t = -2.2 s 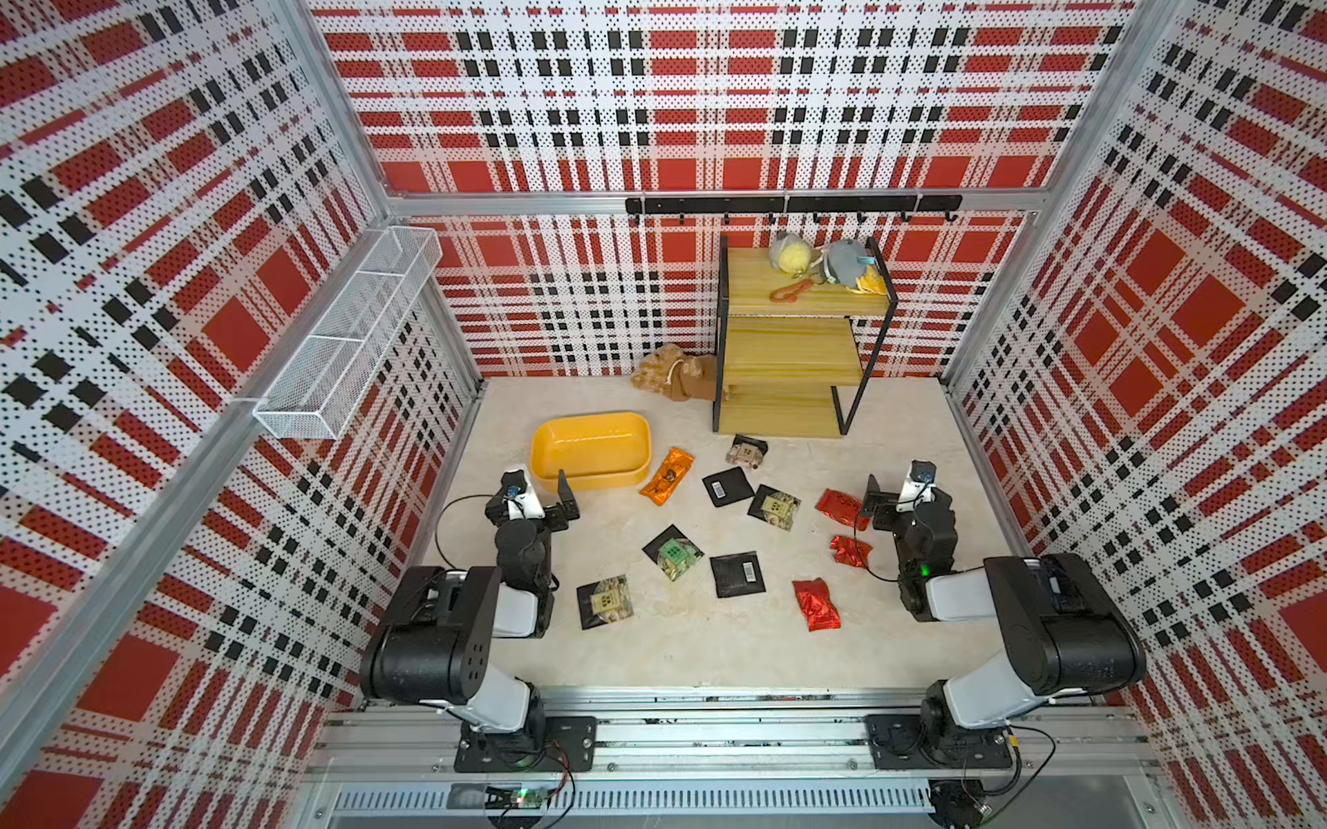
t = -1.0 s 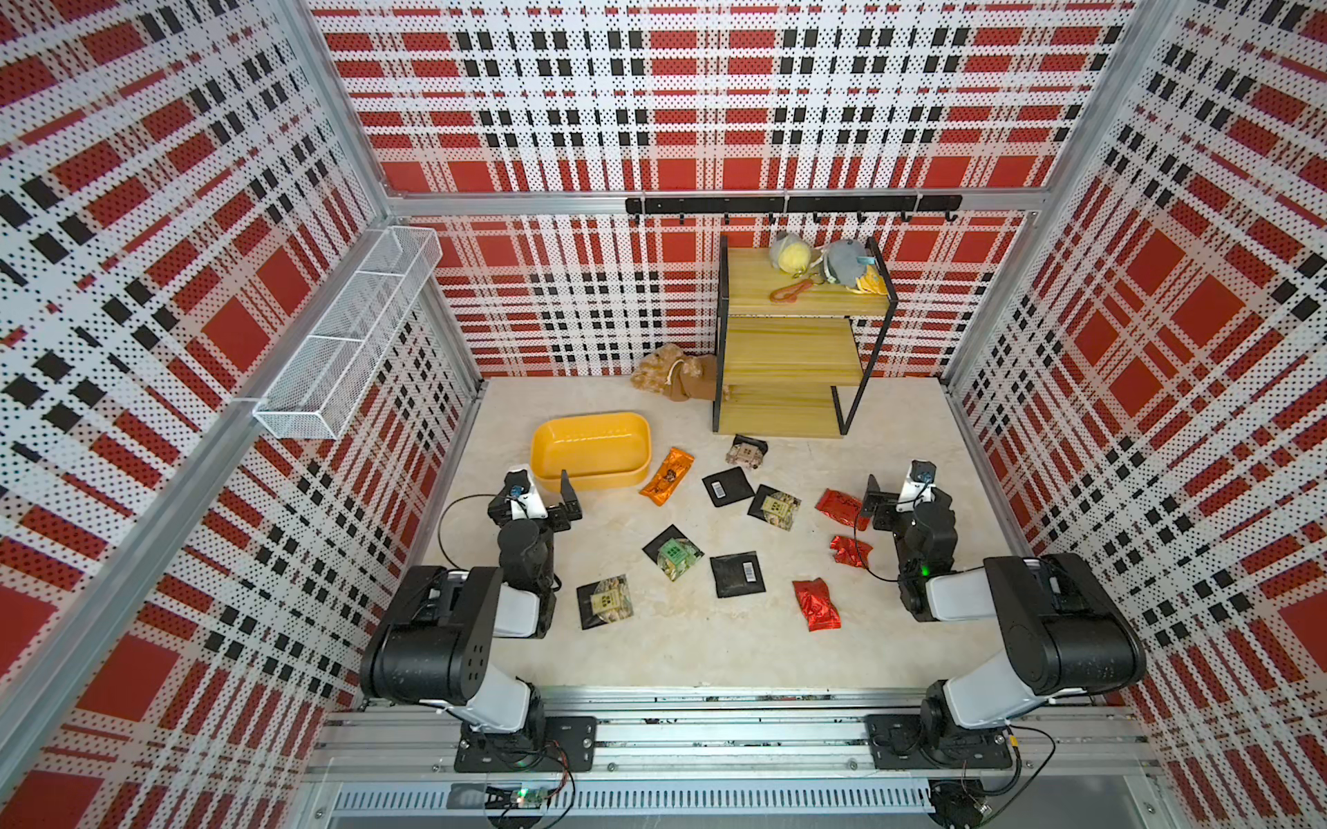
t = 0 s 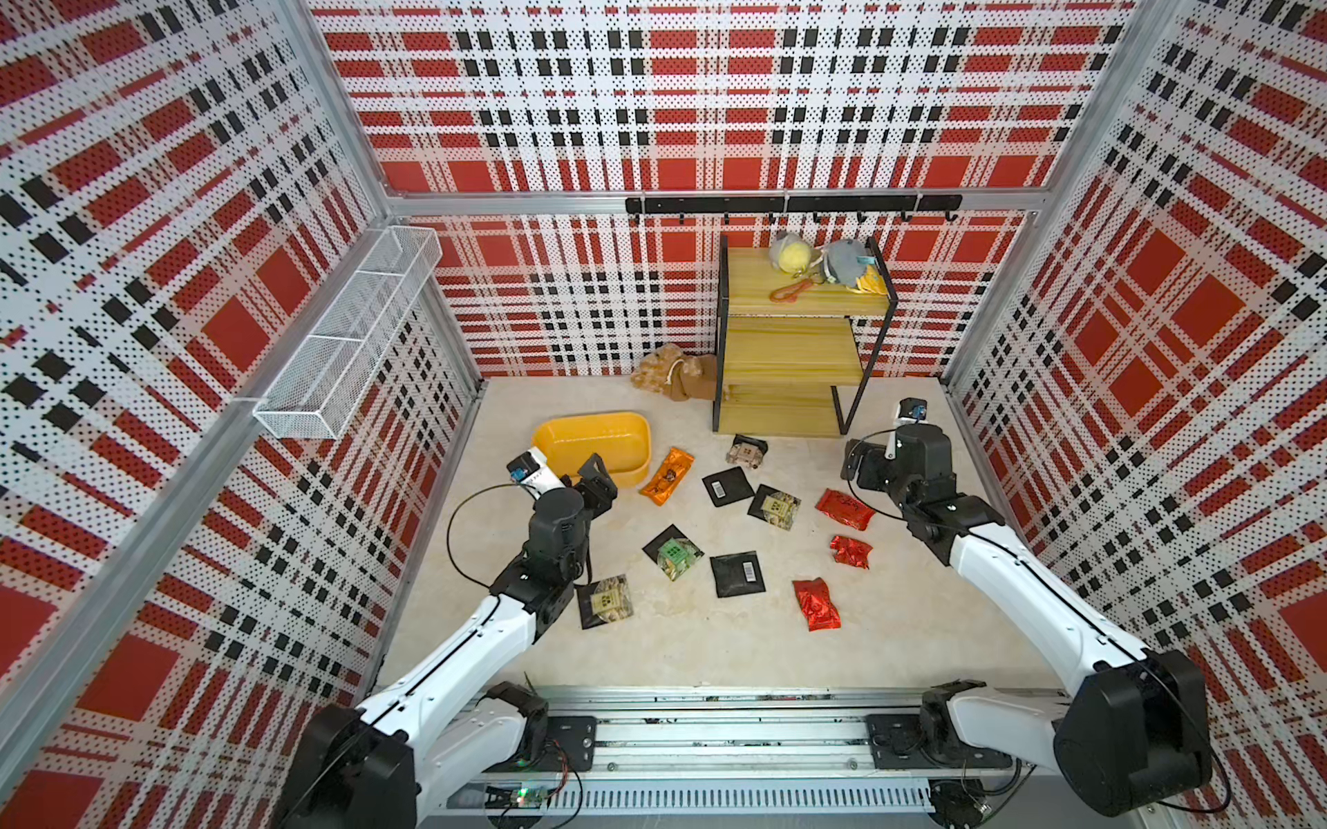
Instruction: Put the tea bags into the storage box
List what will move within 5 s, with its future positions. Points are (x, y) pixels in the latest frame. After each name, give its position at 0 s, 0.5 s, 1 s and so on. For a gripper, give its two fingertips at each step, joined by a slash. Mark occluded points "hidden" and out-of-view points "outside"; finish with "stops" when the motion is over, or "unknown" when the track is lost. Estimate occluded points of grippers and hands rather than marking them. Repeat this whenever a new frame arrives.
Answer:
orange tea bag: (668, 475) (668, 475) (668, 475) (668, 475) (668, 475) (668, 475) (668, 473) (644, 459) (614, 442) (585, 425) (585, 442)
robot's left gripper: (568, 478)/(598, 458) (612, 509)/(635, 487) (634, 514)/(651, 491) (645, 508)/(660, 487) (648, 506)/(659, 488) (651, 503)/(657, 493) (656, 501)/(657, 499) (679, 501)/(680, 499) (669, 461)/(670, 460) (576, 447)/(577, 445) (560, 469)/(562, 467)
robot's right gripper: (848, 446)/(901, 455) (847, 459)/(900, 469) (849, 462)/(903, 472) (851, 462)/(905, 471) (853, 463)/(907, 471) (853, 464)/(907, 472) (853, 464)/(907, 472) (853, 467)/(908, 476) (853, 480)/(907, 491) (867, 493)/(900, 510) (867, 513)/(887, 526)

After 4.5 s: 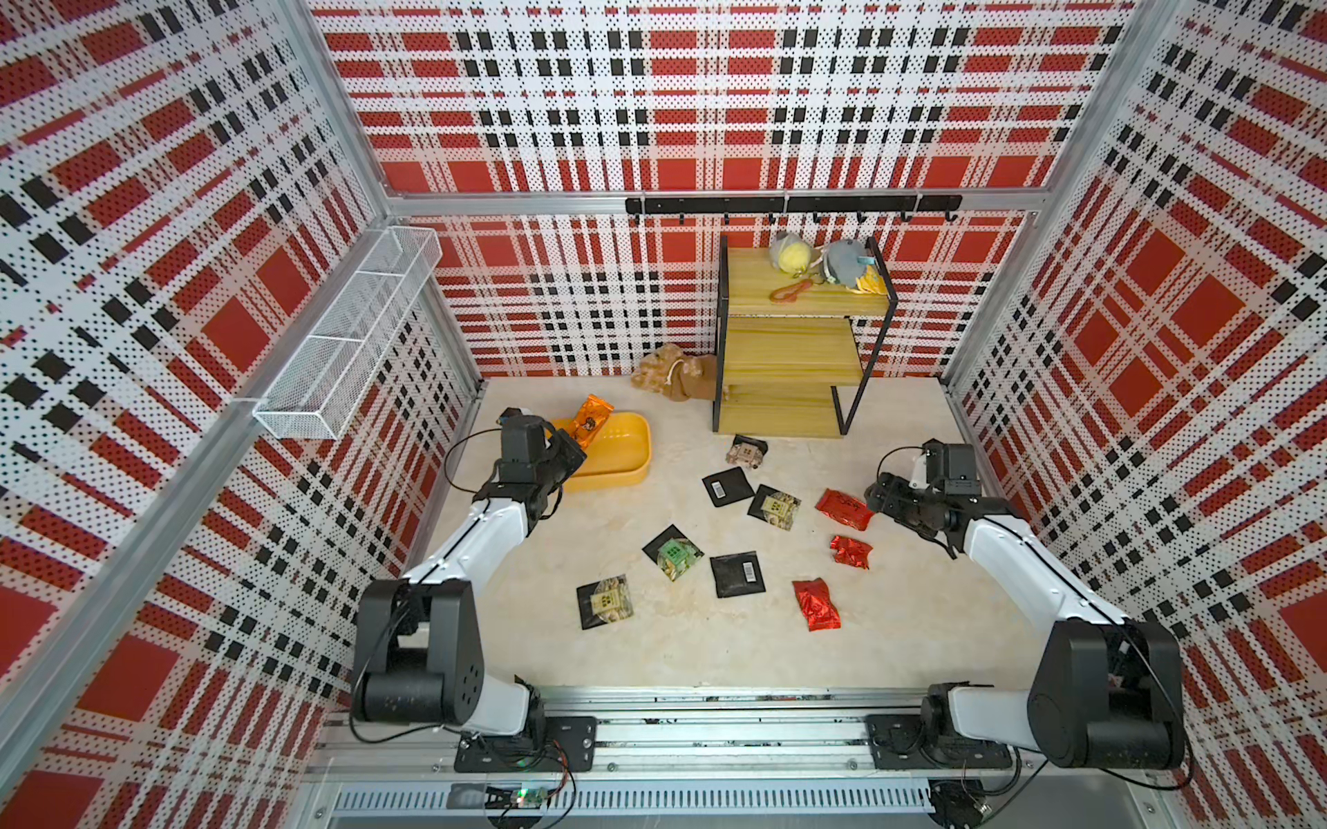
yellow storage box: (591, 450) (590, 455) (589, 459) (589, 462) (589, 462) (589, 462) (594, 461) (616, 463) (633, 471) stops
orange tea bag: (585, 425) (585, 442) (585, 458) (584, 469) (583, 470) (583, 470) (588, 468) (610, 472) (626, 482) stops
red tea bag: (844, 508) (844, 508) (844, 508) (845, 508) (848, 508) (852, 500) (857, 488) (840, 473) (780, 464) (702, 460) (655, 456)
robot's left gripper: (576, 447)/(577, 445) (560, 469)/(562, 467) (564, 485)/(570, 479) (557, 480)/(578, 461) (510, 449)/(539, 423) (509, 491)/(539, 468) (538, 488)/(566, 473) (568, 501)/(598, 492) (587, 520)/(617, 514) (576, 519)/(615, 511) (561, 512)/(600, 493)
robot's right gripper: (867, 493)/(900, 510) (867, 513)/(887, 526) (859, 517)/(873, 528) (858, 521)/(865, 526) (865, 523)/(865, 523) (873, 517)/(873, 517) (878, 501)/(879, 501) (874, 482)/(874, 482) (811, 479)/(811, 479) (720, 467)/(720, 467) (674, 462)/(675, 462)

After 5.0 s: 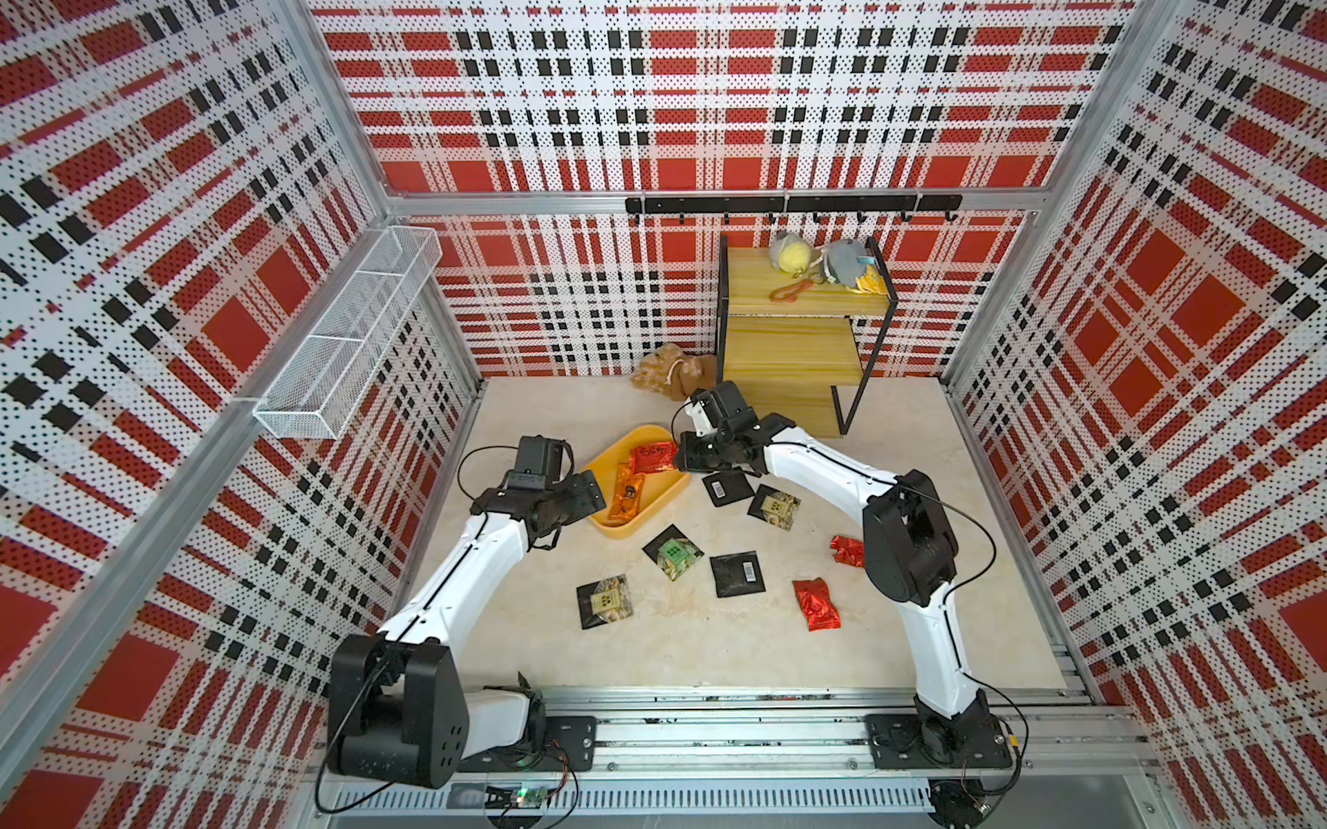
robot's left gripper: (561, 512)/(600, 493) (575, 556)/(611, 533) (574, 578)/(607, 552) (595, 582)/(629, 560) (582, 601)/(607, 572) (568, 622)/(591, 588) (568, 623)/(587, 589) (582, 616)/(602, 584) stops
robot's right gripper: (674, 462)/(675, 462) (659, 464)/(678, 466) (680, 457)/(710, 459) (799, 485)/(836, 494) (794, 489)/(830, 497) (792, 484)/(827, 491) (794, 473)/(828, 480) (781, 477)/(813, 483) (682, 543)/(704, 544) (649, 557)/(650, 557) (640, 570)/(640, 570)

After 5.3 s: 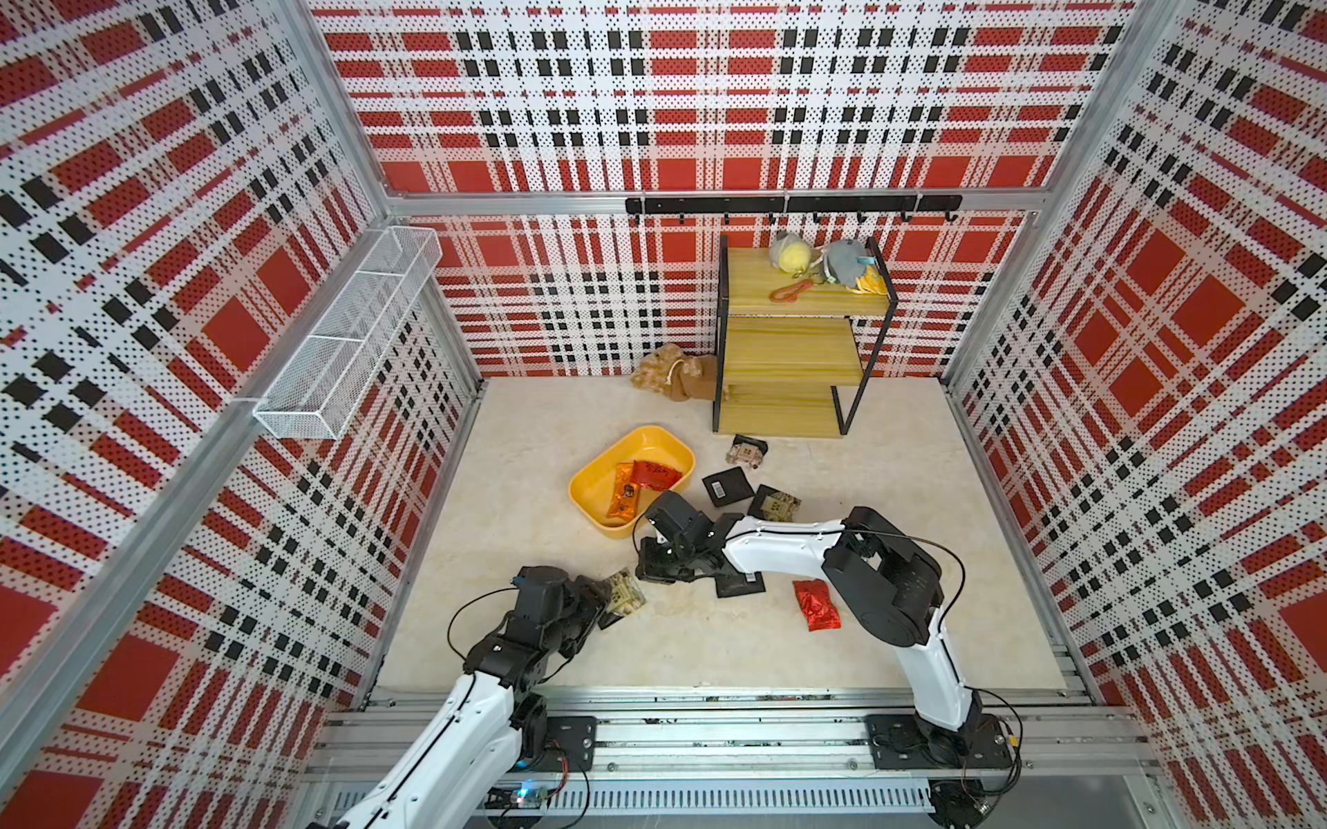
black and yellow tea bag: (616, 599) (616, 599) (616, 599) (616, 596) (619, 588) (624, 552) (621, 496) (630, 495) hidden (632, 497) (632, 497)
robot's left gripper: (592, 618)/(610, 588) (592, 617)/(610, 587) (592, 616)/(610, 586) (595, 612)/(610, 589) (605, 601)/(607, 599) (609, 564)/(611, 562) (609, 488)/(610, 486) (614, 477)/(630, 459) (647, 470)/(672, 453) (681, 553)/(709, 539) (703, 585)/(728, 576)
robot's right gripper: (637, 575)/(638, 575) (632, 583)/(633, 584) (629, 583)/(630, 583) (629, 585)/(630, 585) (627, 585)/(630, 585) (630, 539)/(657, 544) (683, 509)/(710, 516) (723, 525)/(751, 533) (771, 534)/(802, 543) (804, 549)/(842, 562) (814, 552)/(852, 567)

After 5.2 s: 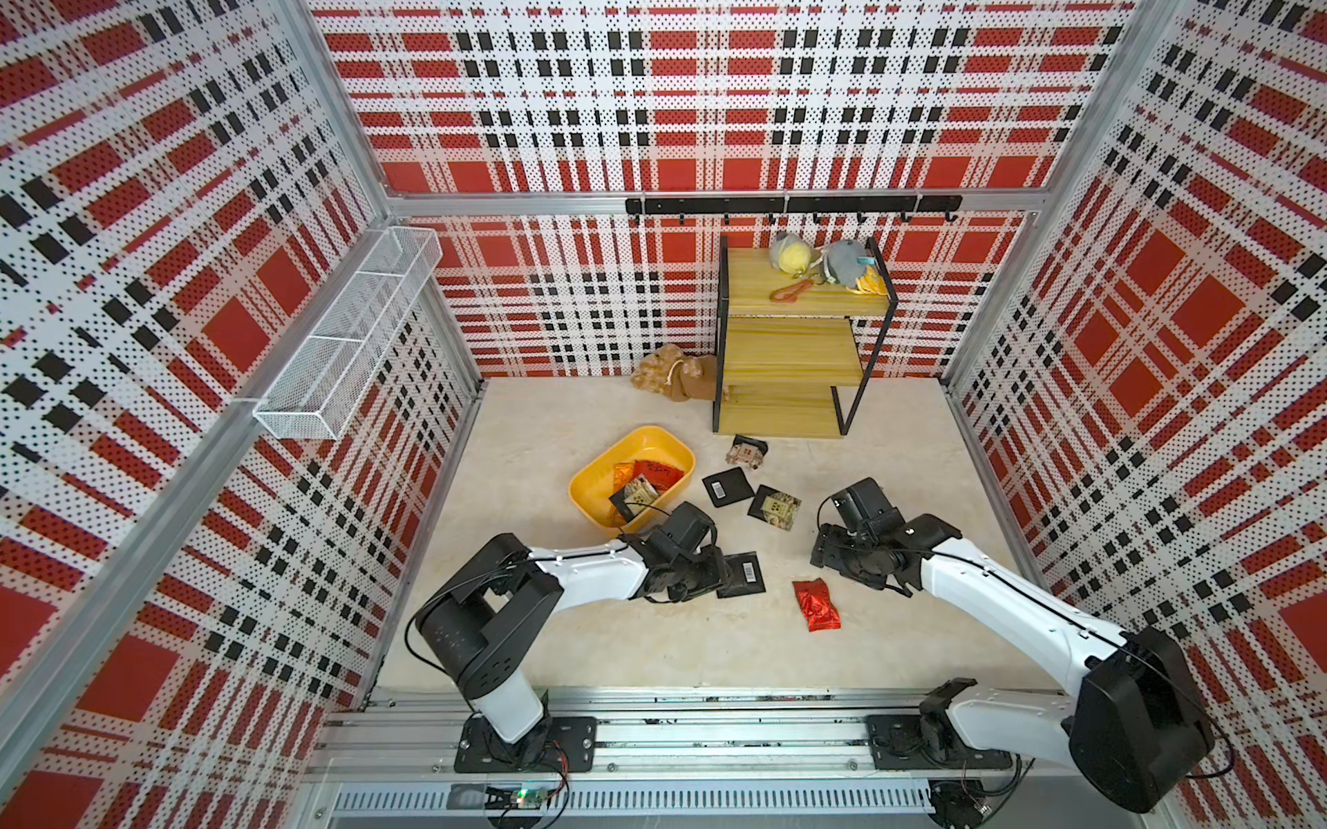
black tea bag: (738, 574) (746, 572) (740, 535) (723, 472) (644, 465) (632, 479) (632, 490) stops
robot's left gripper: (710, 585)/(733, 576) (723, 585)/(729, 583) (734, 563)/(737, 562) (711, 482)/(713, 481) (633, 474)/(635, 472) (623, 490)/(625, 489) (621, 502)/(623, 500) (619, 500)/(620, 499) (613, 503)/(623, 495) (602, 498)/(622, 482) (597, 494)/(616, 477)
robot's right gripper: (815, 551)/(853, 566) (817, 562)/(855, 577) (816, 565)/(853, 580) (819, 589)/(850, 603) (826, 608)/(854, 620) (824, 619)/(847, 629) (817, 613)/(838, 621) (814, 615)/(830, 621) (820, 618)/(820, 618) (816, 587)/(817, 587) (792, 555)/(823, 564)

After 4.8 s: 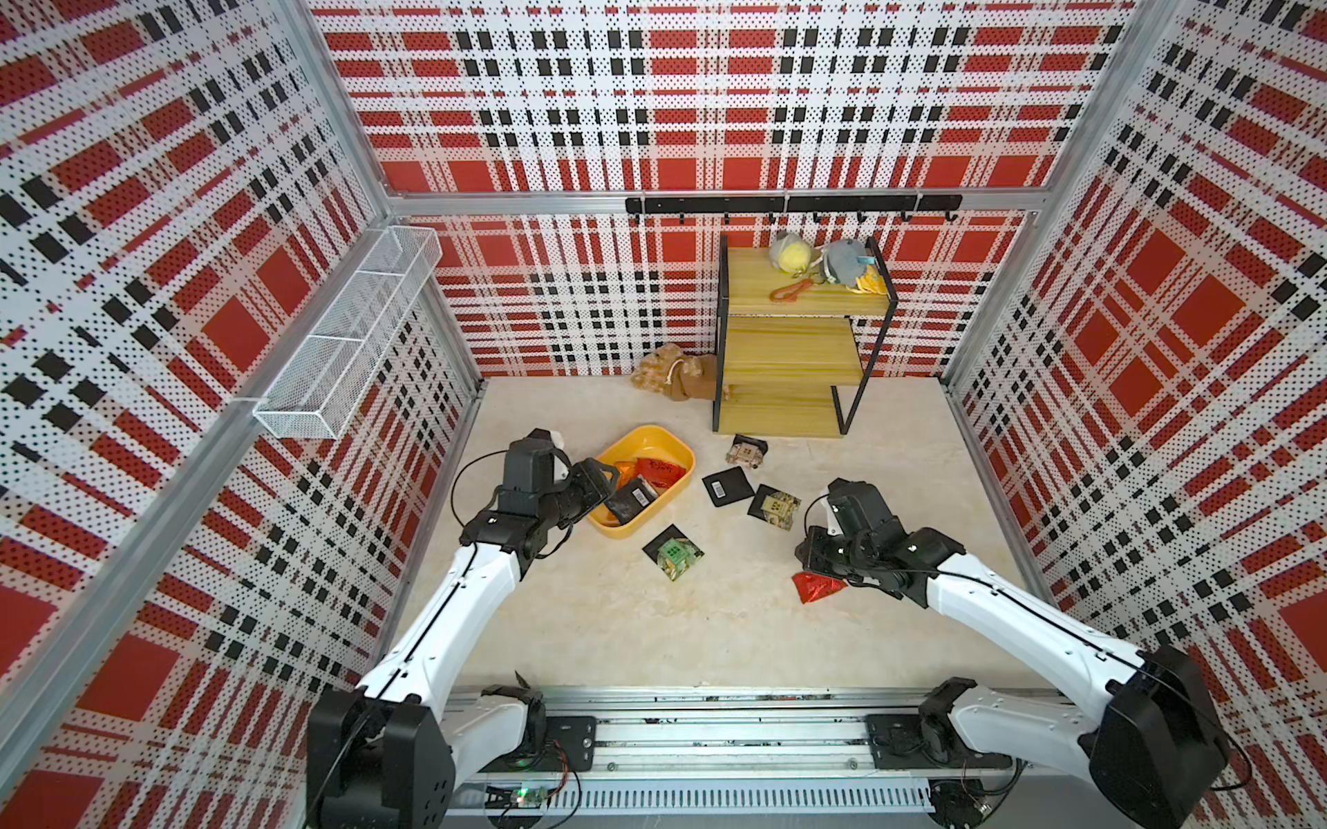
red tea bag: (819, 582) (819, 582) (819, 582) (811, 576) (804, 553) (738, 517) (655, 470) (649, 487) stops
robot's left gripper: (597, 488)/(616, 472) (600, 497)/(619, 481) (605, 499)/(625, 483) (611, 507)/(631, 491) (609, 515)/(630, 500) (613, 532)/(634, 517) (625, 555)/(645, 539) (633, 572)/(655, 557) (644, 575)/(665, 560) stops
robot's right gripper: (797, 552)/(803, 554) (800, 570)/(850, 585) (795, 586)/(847, 598) (796, 578)/(826, 583) (794, 559)/(809, 561) (761, 526)/(776, 528) (661, 467)/(674, 467) (644, 481)/(673, 481) (702, 508)/(712, 508) (700, 548)/(700, 548) (691, 557)/(692, 557)

